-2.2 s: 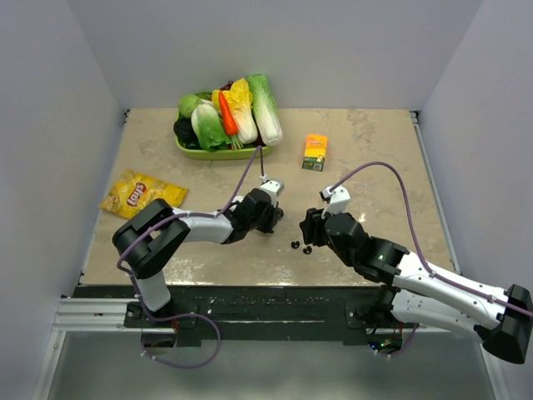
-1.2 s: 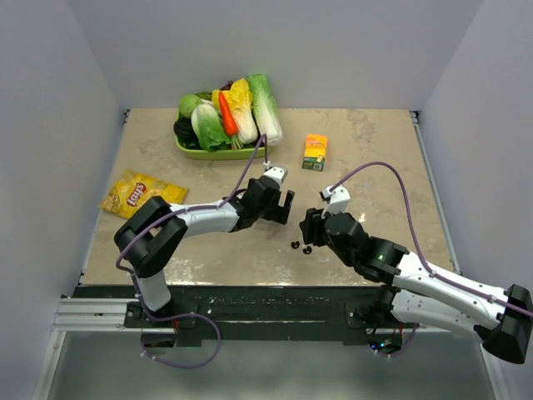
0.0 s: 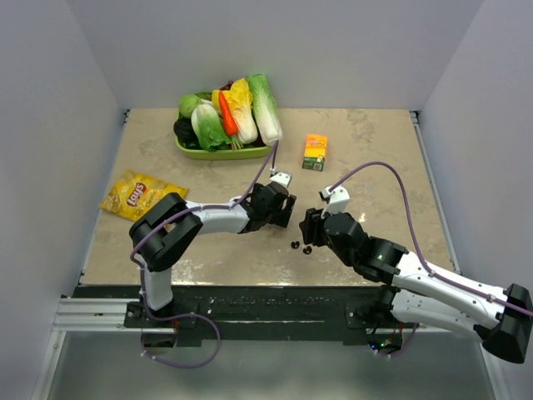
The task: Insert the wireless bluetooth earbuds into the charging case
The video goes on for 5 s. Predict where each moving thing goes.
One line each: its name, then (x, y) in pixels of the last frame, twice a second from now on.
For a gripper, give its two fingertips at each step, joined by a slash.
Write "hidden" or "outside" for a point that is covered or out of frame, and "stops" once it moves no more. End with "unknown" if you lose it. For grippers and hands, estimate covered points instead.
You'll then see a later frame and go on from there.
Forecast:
black charging case: hidden hidden hidden (252, 243) (258, 244) (265, 245) (268, 243) (270, 235) (273, 225) stops
robot's left gripper: (262, 208)/(285, 216) (263, 209)/(285, 216) (264, 210)/(284, 217) (250, 214)/(269, 223) (255, 241)/(266, 259) (262, 235)/(271, 256) (266, 231)/(275, 255) (267, 224)/(276, 249) (271, 210)/(282, 236) stops
robot's right gripper: (300, 223)/(315, 220) (301, 223)/(315, 219) (301, 223)/(315, 220) (298, 205)/(324, 201) (272, 217)/(295, 207) (265, 227)/(287, 217) (266, 232)/(283, 224) (270, 228)/(287, 220) (270, 215)/(281, 210) (274, 210)/(283, 207) (278, 209)/(281, 208)

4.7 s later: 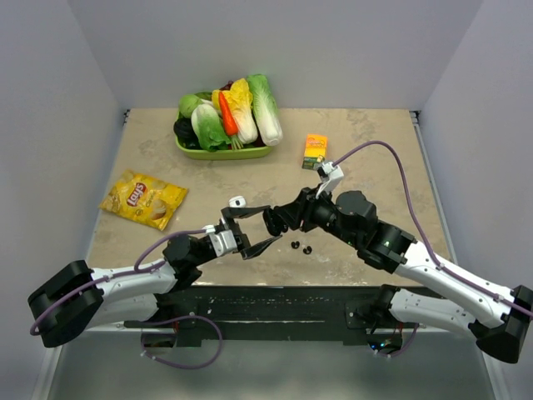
black charging case: (274, 221) (275, 222) (285, 216) (296, 214) (302, 212) (297, 211) (294, 210) hidden hidden (291, 216) (275, 224)
robot's left gripper: (270, 208)/(281, 234) (271, 208)/(282, 234) (261, 193)/(281, 223) (275, 188)/(286, 225) (292, 209)/(289, 241) (296, 200)/(295, 225) (299, 204)/(297, 222) (299, 208)/(297, 220) (298, 212)/(296, 220) (293, 217)/(292, 225) (271, 226)/(272, 235)
robot's right gripper: (277, 208)/(285, 206) (280, 209)/(280, 209) (290, 195)/(290, 195) (300, 196)/(300, 196) (309, 194)/(309, 194) (299, 198)/(299, 197) (298, 196)/(298, 196) (296, 195)/(296, 195) (295, 196)/(295, 196) (291, 195)/(306, 183) (319, 188)/(336, 185)

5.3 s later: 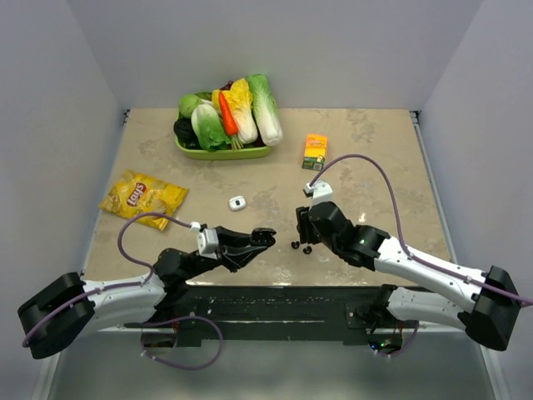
black charging case: (263, 237) (256, 230) (256, 229) (258, 229) (258, 229) (257, 228) (257, 228) (258, 228) (257, 227) (258, 218) (272, 225)
first black earbud: (307, 249) hidden hidden (307, 248) (306, 243) hidden hidden hidden (306, 228) (309, 223) (301, 233)
robot's left gripper: (264, 237)/(266, 245) (256, 229)/(260, 237) (257, 228)/(261, 237) (259, 229)/(263, 237) (259, 229)/(262, 237) (258, 229)/(262, 237) (258, 229)/(262, 237) (259, 229)/(262, 237) (259, 229)/(262, 237) (254, 212)/(258, 219) (276, 231)/(275, 239)
robot's right gripper: (298, 226)/(312, 222) (300, 245)/(308, 243) (308, 249)/(308, 249) (310, 251)/(310, 251) (311, 242)/(315, 243) (305, 235)/(315, 236) (306, 238)/(314, 238) (301, 239)/(307, 239) (305, 236)/(305, 236) (306, 215)/(306, 215) (305, 228)/(305, 228)

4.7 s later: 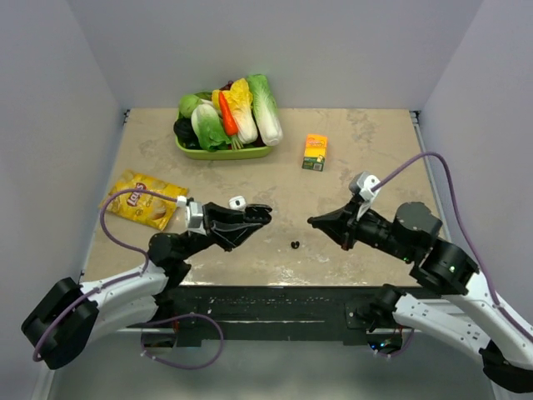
black charging case: (258, 214) (280, 231) (281, 237) (278, 240) (277, 241) (277, 242) (279, 238) (278, 240) (275, 245) (270, 251) (268, 253)
first black earbud: (311, 221) (296, 240) hidden hidden hidden hidden hidden hidden hidden hidden hidden
robot's left gripper: (259, 215)/(262, 223) (279, 234)/(278, 241) (281, 240)/(279, 247) (279, 243)/(277, 251) (279, 243)/(277, 251) (280, 244)/(278, 252) (281, 239)/(280, 247) (278, 242)/(277, 250) (272, 248)/(270, 258) (270, 253)/(269, 262) (270, 253)/(269, 263)
robot's right gripper: (312, 219)/(313, 219) (299, 236)/(299, 236) (291, 244)/(291, 244) (282, 245)/(282, 245) (284, 244)/(284, 244) (283, 244)/(283, 244) (289, 240)/(295, 229) (309, 218)/(323, 212) (297, 242)/(302, 240) (301, 243)/(301, 243) (298, 245)/(298, 245)

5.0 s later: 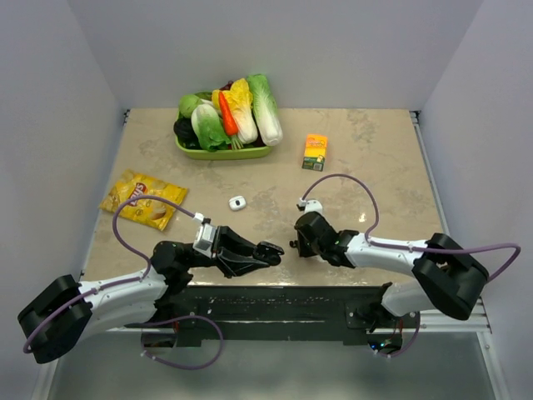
second black earbud: (293, 243) (287, 241) (286, 241) (284, 242) (281, 244) (281, 244) (276, 246) (272, 244) (272, 243) (272, 243) hidden
robot's right gripper: (298, 245)/(298, 245) (288, 246)/(288, 246) (297, 233)/(297, 233) (289, 238)/(289, 238) (282, 241)/(282, 241) (287, 239)/(287, 239) (281, 248)/(281, 248) (273, 244)/(275, 243) (276, 234)/(283, 231) (273, 237)/(276, 236) (274, 251)/(278, 249)

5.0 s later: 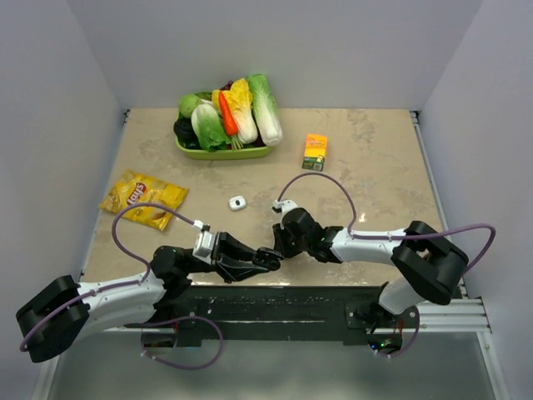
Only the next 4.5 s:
black charging case: (267, 258) (268, 258) (268, 259) (267, 259) (266, 259) (266, 259) (266, 258) (266, 249) (271, 242) (282, 243)
robot's left gripper: (270, 258)/(269, 268) (270, 258)/(269, 268) (269, 258)/(268, 268) (269, 258)/(268, 268) (269, 258)/(268, 268) (269, 259)/(268, 268) (269, 259)/(268, 268) (267, 248)/(267, 258) (273, 235)/(274, 244) (286, 243)/(285, 252)
robot's right gripper: (274, 250)/(278, 248) (275, 243)/(282, 239) (261, 263)/(266, 257) (260, 262)/(266, 257) (264, 255)/(269, 250) (269, 250)/(271, 248) (272, 246)/(272, 246) (295, 218)/(295, 218) (304, 217)/(304, 217) (293, 238)/(293, 238)

